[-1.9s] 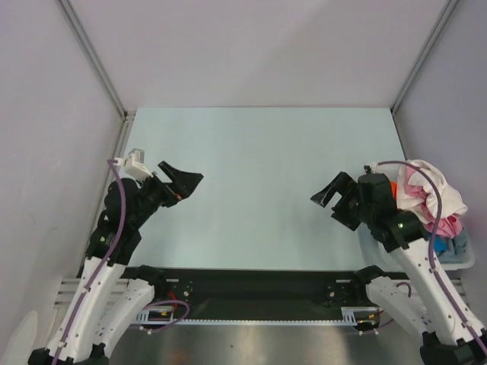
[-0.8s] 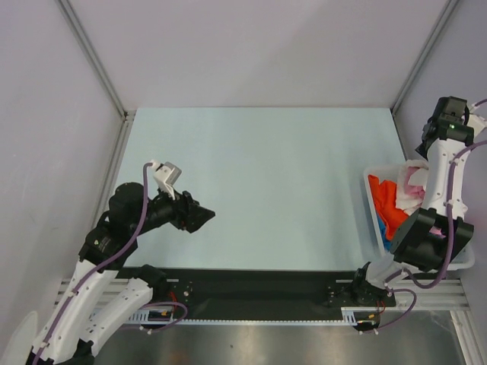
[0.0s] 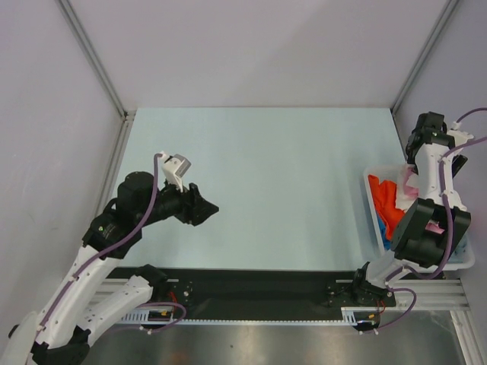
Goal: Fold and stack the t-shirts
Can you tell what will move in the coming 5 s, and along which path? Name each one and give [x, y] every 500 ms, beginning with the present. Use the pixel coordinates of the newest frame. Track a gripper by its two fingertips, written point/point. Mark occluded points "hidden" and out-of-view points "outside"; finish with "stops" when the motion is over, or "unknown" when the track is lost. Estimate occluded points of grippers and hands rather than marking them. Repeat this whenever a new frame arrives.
white t-shirt: [430, 192] [431, 189] [448, 179] hidden [308, 120] [252, 207] [228, 245] [228, 245] [229, 243] [253, 211] [265, 207]
pink t-shirt: [432, 208] [431, 202] [457, 194] [452, 193] [437, 197] [431, 199] stops
robot's left gripper: [206, 200]/[219, 207] [211, 197]/[222, 202] [213, 196]/[223, 201] [214, 197]/[223, 201] [199, 175]/[217, 181] [184, 189]/[204, 188] [224, 254]/[240, 259] [216, 266]/[233, 270] [221, 265]/[221, 265] [198, 193]/[198, 193] [160, 164]/[160, 164]
robot's right gripper: [432, 181]/[447, 189] [442, 183]/[442, 183] [474, 132]/[474, 132] outside [391, 33]/[392, 33] [271, 167]/[301, 166] [279, 234]/[298, 231] [260, 218]/[276, 218] [265, 223]/[265, 223] [324, 181]/[324, 181] [365, 182]/[365, 182]

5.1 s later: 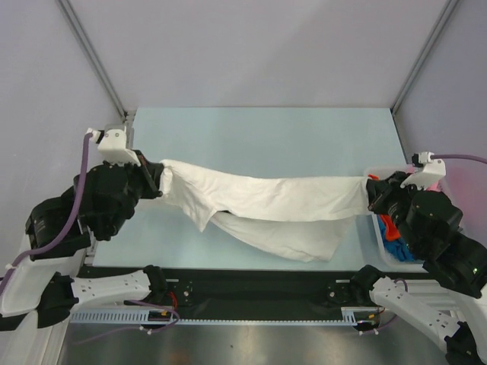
white t-shirt: [266, 208] [251, 205] [252, 193] [251, 180] stops
robot's left gripper: [161, 163]/[161, 163] [152, 178]/[152, 178] [174, 140]/[174, 140] [169, 116]/[193, 113] [168, 206]/[181, 200] [167, 250]/[175, 242] [168, 248]/[176, 239] [174, 243]/[174, 243] [159, 224]/[159, 224] stops
robot's right gripper: [367, 179]/[367, 179] [375, 172]/[375, 172] [341, 140]/[341, 140] [330, 115]/[342, 118] [328, 194]/[337, 195] [327, 211]/[331, 212] [328, 212]/[332, 212] [334, 213]/[342, 215] [338, 214]/[345, 216] [333, 215]/[343, 220] [333, 215]/[342, 219]

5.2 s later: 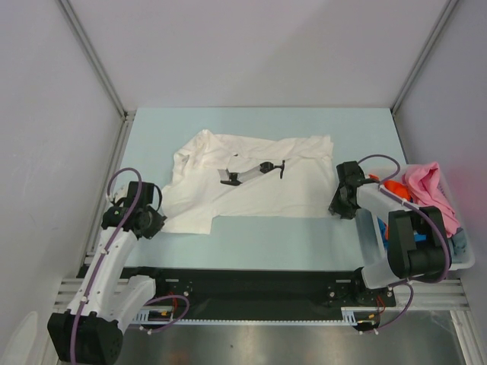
white t-shirt: [248, 179] [248, 177] [246, 166] [237, 147] [234, 154] [253, 203] [263, 215] [263, 196] [245, 146] [219, 121] [227, 178]
robot's left gripper: [159, 227]/[159, 227] [159, 227]/[159, 227] [150, 177]/[150, 177] [137, 87]/[137, 87] [35, 100]/[35, 100] [13, 98]/[13, 98] [182, 127]/[182, 127] [183, 121]/[183, 121] [172, 82]/[172, 82] [10, 67]/[10, 67] [38, 62]/[38, 62]
robot's right gripper: [334, 213]/[341, 216] [337, 211]/[337, 211] [339, 177]/[339, 177] [360, 90]/[360, 90] [431, 85]/[431, 85] [411, 86]/[411, 86] [317, 119]/[317, 119] [312, 102]/[312, 102] [320, 71]/[320, 71] [378, 38]/[378, 38] [356, 50]/[356, 50]

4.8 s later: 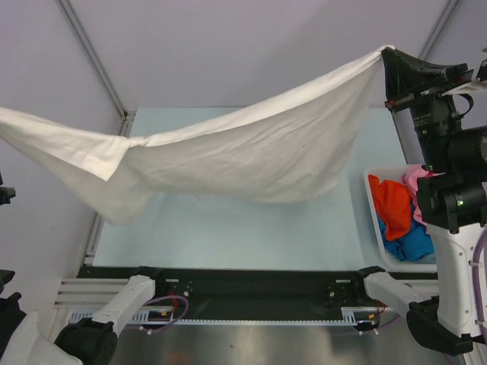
white t-shirt: [209, 146] [243, 201] [259, 197] [259, 193] [259, 198] [262, 207] stops
robot's left gripper: outside [154, 82]/[154, 82] [183, 129]/[183, 129] [183, 124]/[183, 124] [200, 138]/[200, 138] [206, 171]/[206, 171] [209, 179]/[209, 179] [208, 197]/[208, 197] [198, 201]/[216, 196] [174, 174]/[187, 168] [175, 179]/[181, 178]
robot's right gripper: [385, 46]/[385, 46] [315, 80]/[315, 80] [304, 109]/[304, 109] [307, 103]/[307, 103] [314, 118]/[314, 118] [329, 121]/[329, 121] [334, 125]/[334, 125] [335, 129]/[335, 129] [340, 138]/[347, 141] [291, 133]/[302, 139] [245, 185]/[254, 190]

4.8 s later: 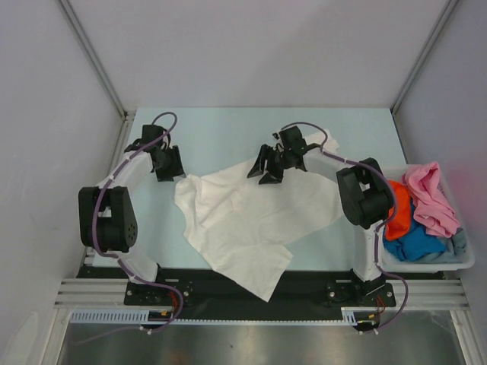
robot's left gripper: [174, 179]/[185, 176] [176, 185]/[180, 185] [174, 189]/[180, 188] [175, 185]/[180, 185] [177, 185]/[180, 185] [177, 185]/[177, 185] [176, 185]/[176, 185] [165, 191]/[171, 189] [174, 179]/[181, 172] [179, 188]/[183, 182] [173, 193]/[178, 184]
robot's right gripper: [249, 176]/[259, 182] [242, 200]/[245, 201] [242, 203]/[246, 205] [241, 205]/[245, 206] [240, 204]/[243, 206] [243, 205]/[243, 205] [256, 196]/[256, 196] [261, 203]/[261, 203] stops

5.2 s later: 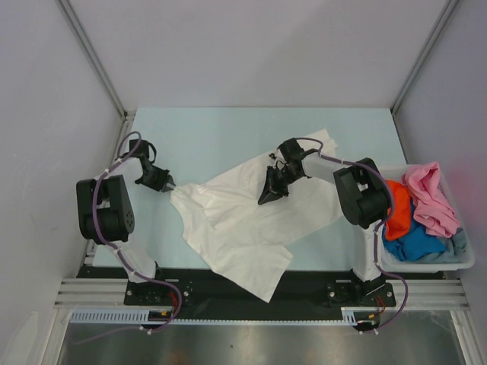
white t-shirt: [264, 210] [264, 210] [264, 210] [264, 210] [259, 208] [245, 205] [240, 205] stops
robot's left gripper: [172, 188]/[173, 186] [166, 194]/[166, 194] [170, 193]/[177, 179] [179, 188]/[181, 184] [170, 184]/[170, 184] [150, 176]/[150, 176] [142, 181]/[149, 172] [152, 191]/[158, 183] [156, 193]/[156, 193] [150, 189]/[159, 180] [159, 191]/[170, 181]
robot's right gripper: [259, 203]/[259, 203] [260, 204]/[260, 204] [260, 200]/[264, 202] [269, 185]/[275, 188] [310, 145]/[317, 151] [324, 146]/[332, 150] [316, 144]/[323, 148] [307, 150]/[313, 155] [311, 157]/[315, 161] [315, 151]/[322, 156] [311, 127]/[321, 133]

